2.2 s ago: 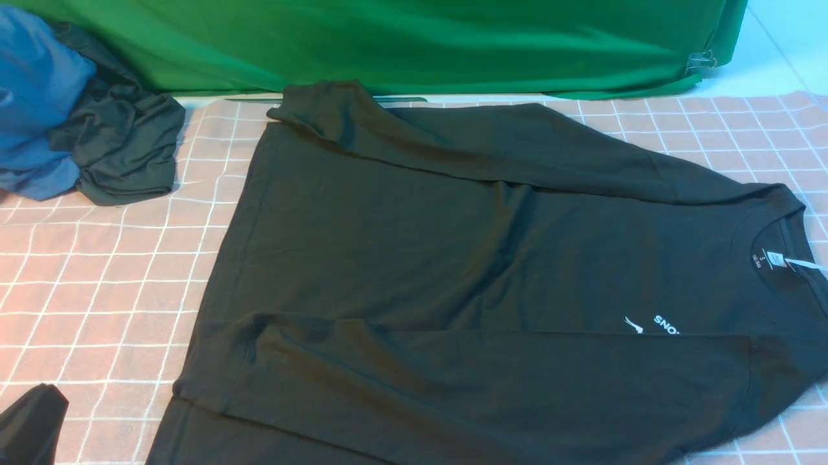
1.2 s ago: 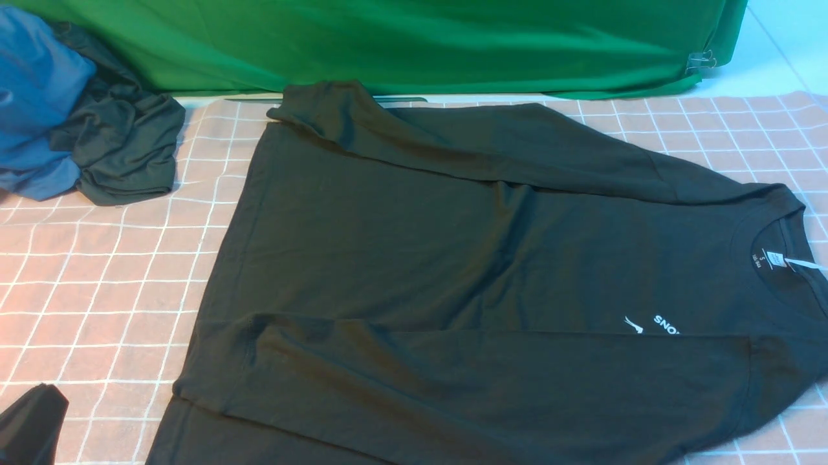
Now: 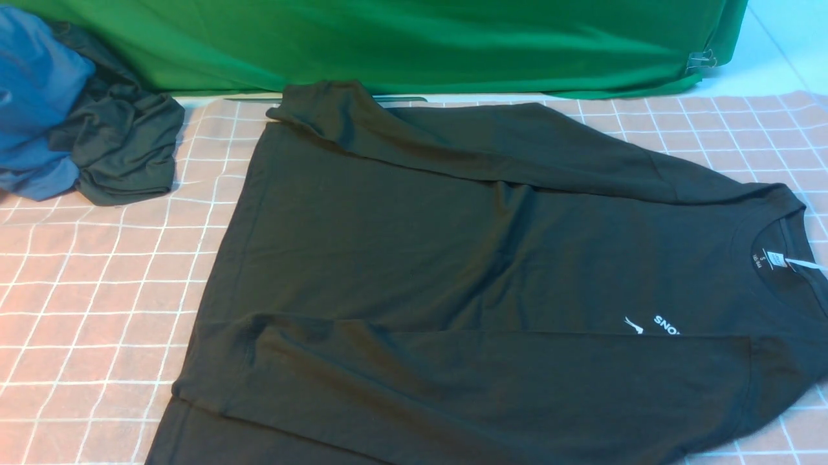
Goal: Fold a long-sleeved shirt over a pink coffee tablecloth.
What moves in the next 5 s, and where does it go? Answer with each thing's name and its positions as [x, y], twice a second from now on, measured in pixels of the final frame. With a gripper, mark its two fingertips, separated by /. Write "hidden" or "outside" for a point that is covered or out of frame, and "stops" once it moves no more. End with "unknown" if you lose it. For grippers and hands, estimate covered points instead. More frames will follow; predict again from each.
robot's left gripper: outside [39, 284]/[41, 282] [138, 432]/[140, 431] [164, 391]/[186, 388] [170, 383]/[233, 372] [182, 389]/[235, 383] [186, 384]/[196, 384] [168, 378]/[212, 376] [193, 378]/[210, 378] [188, 360]/[195, 361] [206, 263]/[213, 263]
robot's right gripper: outside outside [805, 327]/[812, 325] [794, 307]/[803, 306] [791, 307]/[802, 305] [789, 306]/[801, 304] [788, 306]/[803, 303] [786, 306]/[804, 303] [786, 303]/[803, 300] stops

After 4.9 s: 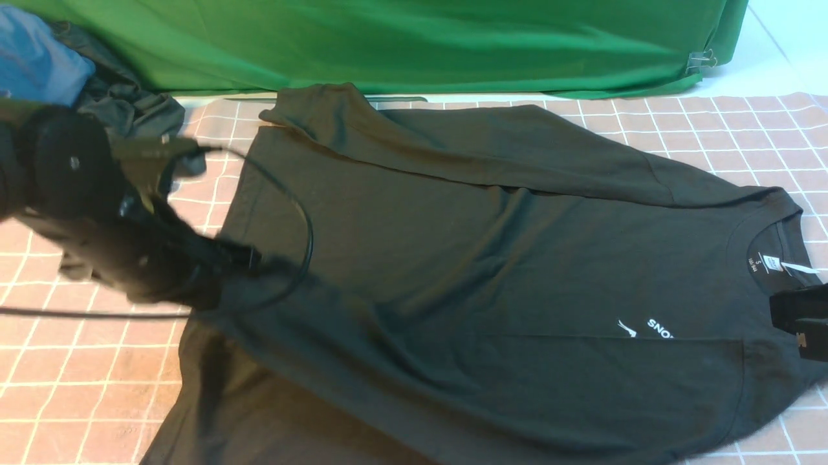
robot's left gripper: [197, 298]/[205, 299] [224, 152]/[231, 152] [256, 158]/[262, 158] [254, 173]/[264, 176] [188, 179]/[220, 175] [234, 71]/[245, 65] [275, 129]/[309, 104] [289, 119]/[302, 109] [281, 74]/[283, 72] [296, 67]/[300, 66] [267, 61]/[272, 60]

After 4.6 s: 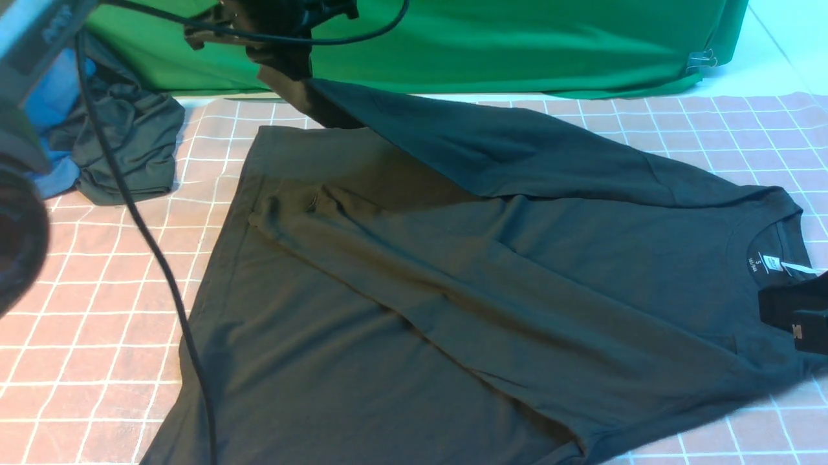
robot's left gripper: [294, 66]/[299, 65] [275, 68]/[280, 67] [265, 204]/[270, 204] [229, 268]/[234, 267] [238, 276]/[267, 273] [197, 255]/[255, 251] [227, 287]/[275, 297] [249, 301]/[293, 313] [238, 312]/[244, 314] [214, 282]/[220, 285] [179, 263]/[214, 275]
robot's right gripper: [773, 293]/[800, 289] [774, 310]/[802, 305] stops

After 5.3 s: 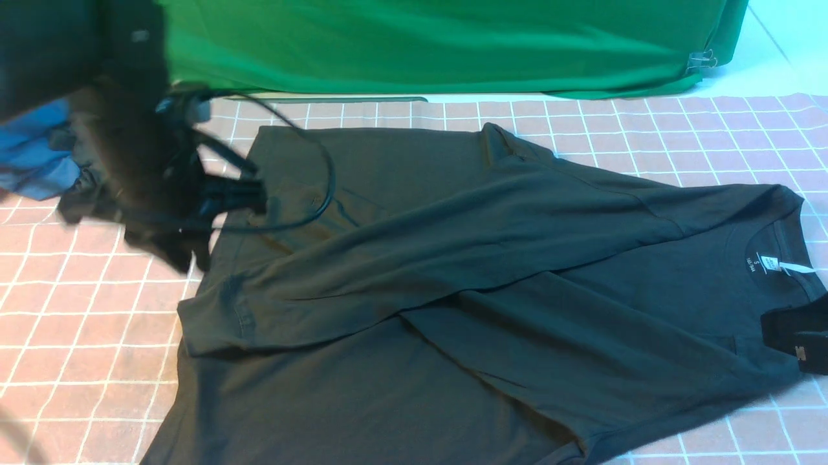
dark long-sleeved shirt: [461, 306] [461, 306] [461, 306] [459, 308] [451, 316] [444, 320] stops
robot's left gripper: [182, 259]/[198, 259] [127, 464]/[140, 463] outside/[181, 461] outside outside outside outside outside/[71, 464] outside outside [75, 462]/[80, 461]
robot's right gripper: [774, 317]/[803, 313] [775, 320]/[804, 315] [775, 320]/[804, 315] [775, 325]/[804, 320] [819, 400]/outside [802, 413]/outside [759, 399]/[821, 407] [765, 389]/[781, 390] [811, 414]/[814, 414] [666, 456]/[681, 450] outside/[607, 417]

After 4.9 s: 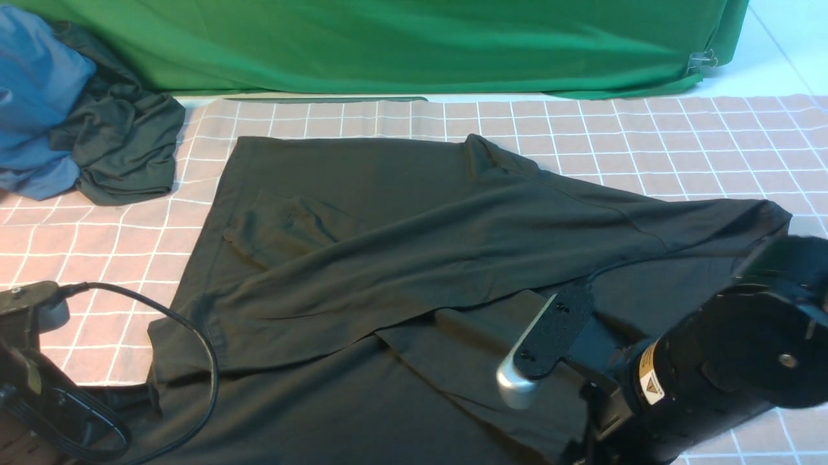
dark long-sleeved shirt: [444, 320] [444, 320] [446, 320] [452, 319] [460, 302] [465, 263] [468, 243] [471, 223] stops
robot's left gripper: [74, 463]/[79, 461] [89, 453]/[94, 452] [96, 450]/[100, 449] [80, 450]/[85, 449] [128, 332]/[132, 331] [178, 188]/[182, 187] [217, 142]/[220, 141] [226, 104]/[229, 103] [226, 98]/[228, 97] [230, 116]/[233, 115] [230, 116]/[233, 115]
robot's right gripper: outside/[590, 426] [614, 458]/[637, 398] [624, 444]/[631, 425] [661, 423]/[663, 416] [679, 391]/[681, 385] [659, 263]/[661, 258] [619, 202]/[622, 198] [591, 164]/[594, 161] [590, 147]/[593, 144] [575, 135]/[605, 116] [529, 173]/[532, 172]

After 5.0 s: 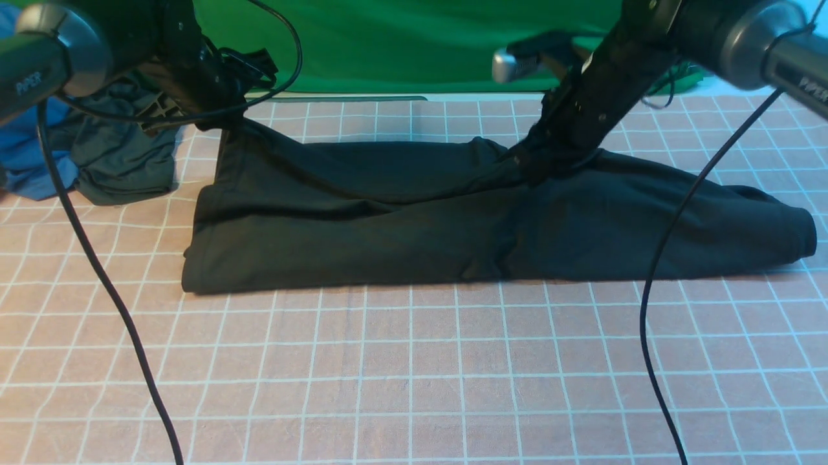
robot's left gripper: [230, 116]/[233, 115] [231, 115]/[233, 114] [232, 112]/[235, 111] [212, 102]/[215, 100] [210, 87]/[218, 83] [249, 109]/[263, 103] [372, 125]/[373, 125] [379, 98]/[383, 97] [377, 131]/[412, 133] [385, 152]/[407, 155] [394, 147]/[395, 148]
robot's right gripper: [529, 173]/[532, 172] [508, 179]/[510, 178] [514, 123]/[516, 122] [534, 102]/[536, 101] [508, 111]/[510, 110] [497, 127]/[500, 126] [502, 127]/[504, 126] stops

